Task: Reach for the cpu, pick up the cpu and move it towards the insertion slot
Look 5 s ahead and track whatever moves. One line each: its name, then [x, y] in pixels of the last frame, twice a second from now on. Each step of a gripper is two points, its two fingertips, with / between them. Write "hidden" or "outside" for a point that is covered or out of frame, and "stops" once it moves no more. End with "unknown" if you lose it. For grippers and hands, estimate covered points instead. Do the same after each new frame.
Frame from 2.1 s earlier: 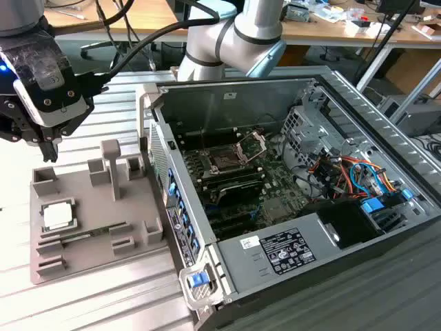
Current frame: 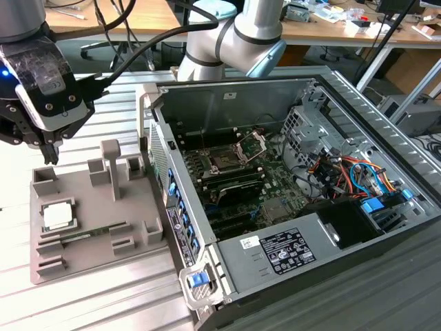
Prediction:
gripper: [52, 156]/[52, 156] [53, 158]/[53, 158] [53, 158]/[53, 158] [53, 159]/[53, 159] [54, 159]/[53, 159] [54, 160]/[54, 160] [54, 160]/[54, 160] [54, 160]/[54, 160] [54, 161]/[54, 161] [56, 166]/[56, 166] [56, 166]/[56, 166]

